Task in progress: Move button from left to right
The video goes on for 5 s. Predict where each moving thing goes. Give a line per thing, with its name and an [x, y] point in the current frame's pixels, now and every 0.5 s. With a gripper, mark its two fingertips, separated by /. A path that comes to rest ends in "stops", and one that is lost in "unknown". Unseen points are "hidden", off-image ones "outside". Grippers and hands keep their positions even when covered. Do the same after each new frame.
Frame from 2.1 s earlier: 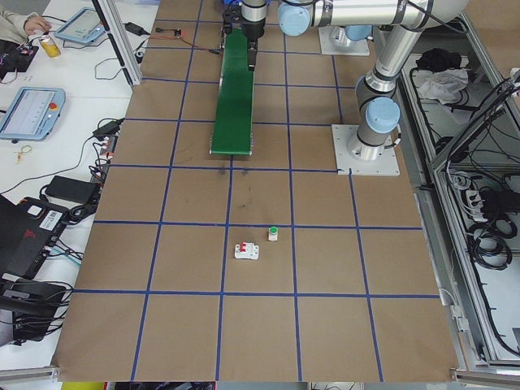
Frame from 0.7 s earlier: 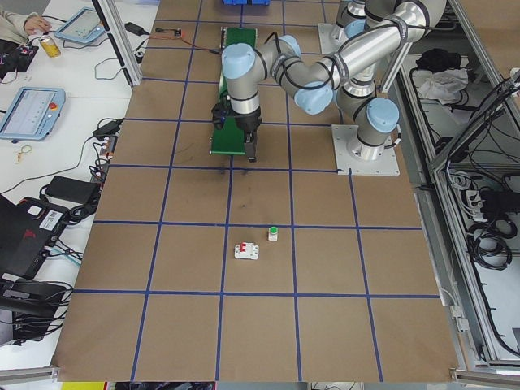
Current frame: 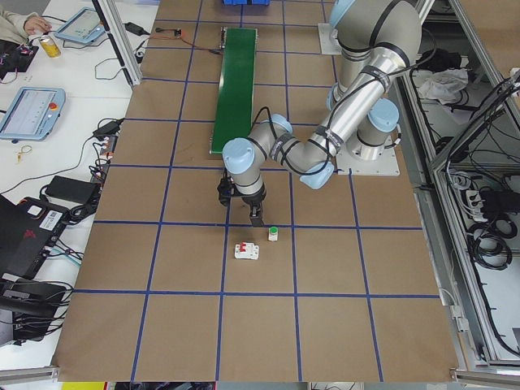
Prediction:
white push button with green cap: [273, 234] [273, 234] [273, 234] [273, 235] [272, 234] [265, 211] [258, 188] [250, 166] [238, 152] [227, 138] [225, 130]
robot's left gripper: [261, 223]/[261, 200] [268, 236]/[268, 212] [271, 237]/[272, 214] [273, 242]/[275, 219] [276, 238]/[276, 236] [276, 237]/[276, 237] [276, 219]/[276, 219] [252, 162]/[252, 162] [236, 128]/[236, 128] [225, 136]/[226, 135] [229, 145]/[229, 126]

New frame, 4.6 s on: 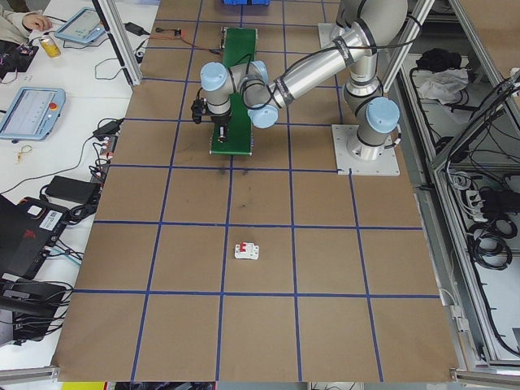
white push button with green cap: [223, 134] [226, 128] [229, 123] [230, 114] [231, 104] [232, 94] [233, 85] [234, 76] [235, 69] hidden hidden
robot's left gripper: [225, 138]/[225, 135] [232, 144]/[232, 126] [235, 128]/[237, 109] [249, 103]/[251, 85] [258, 101]/[260, 85] [250, 103]/[252, 88] [250, 105]/[253, 90] [250, 107]/[252, 91] [251, 102]/[253, 87] [250, 102]/[251, 87] [246, 102]/[248, 87]
robot's right gripper: [248, 6]/outside [248, 6]/outside [248, 6]/outside [248, 5]/outside [246, 7]/outside [239, 22]/[239, 13] [234, 37]/[236, 28] [232, 39]/[236, 32] [230, 39]/[235, 32] [227, 43]/[234, 37] [228, 48]/[235, 42]

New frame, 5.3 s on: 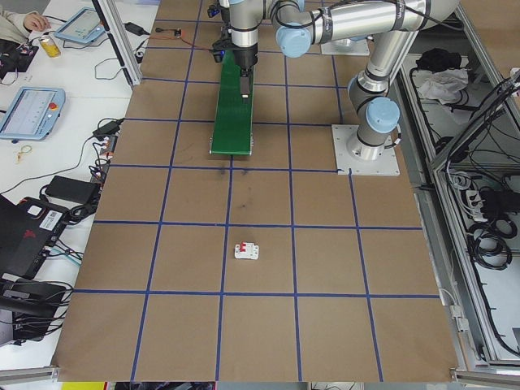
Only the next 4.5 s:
robot's left gripper: [246, 102]/[248, 88] [244, 99]/[245, 83] [243, 97]/[244, 80] [243, 93]/[244, 76] [245, 84]/[246, 67] [243, 82]/[244, 65] [243, 79]/[244, 63] [242, 78]/[244, 62] [238, 80]/[239, 64] [238, 80]/[239, 64]
robot's right gripper: [230, 51]/[236, 46] [236, 50]/[237, 50] [231, 25]/[231, 25] outside outside outside outside outside outside outside

